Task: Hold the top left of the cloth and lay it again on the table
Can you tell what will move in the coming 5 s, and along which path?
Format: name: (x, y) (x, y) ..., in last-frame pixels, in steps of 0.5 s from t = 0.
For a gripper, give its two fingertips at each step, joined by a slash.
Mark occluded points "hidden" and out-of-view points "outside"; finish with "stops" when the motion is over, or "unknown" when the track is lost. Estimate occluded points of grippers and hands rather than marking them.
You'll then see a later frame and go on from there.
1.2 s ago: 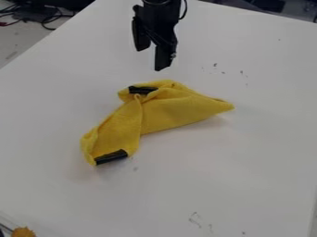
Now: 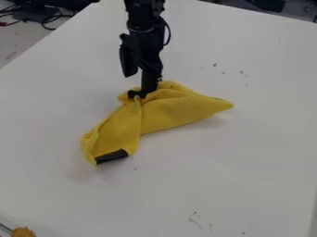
yellow cloth with black tape: (148, 118) (148, 118) (148, 118) (148, 118) (148, 118) (148, 118) (148, 118) (147, 115) (143, 106) (150, 98) (157, 99)
black robot gripper: (131, 75)/(149, 94) (139, 84)/(146, 92) (141, 75)/(144, 77) (142, 66)/(146, 69) (143, 72)/(150, 78) (143, 78)/(154, 86) (143, 84)/(158, 95) (148, 80)/(154, 84) (148, 60)/(151, 62) (161, 32)/(164, 35) (158, 28)/(161, 31)

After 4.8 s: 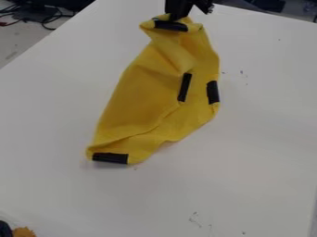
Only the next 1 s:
yellow cloth with black tape: (159, 97) (154, 102) (151, 101)
black robot gripper: (174, 18)/(177, 20) (135, 44)/(138, 46) (123, 50)/(126, 53)

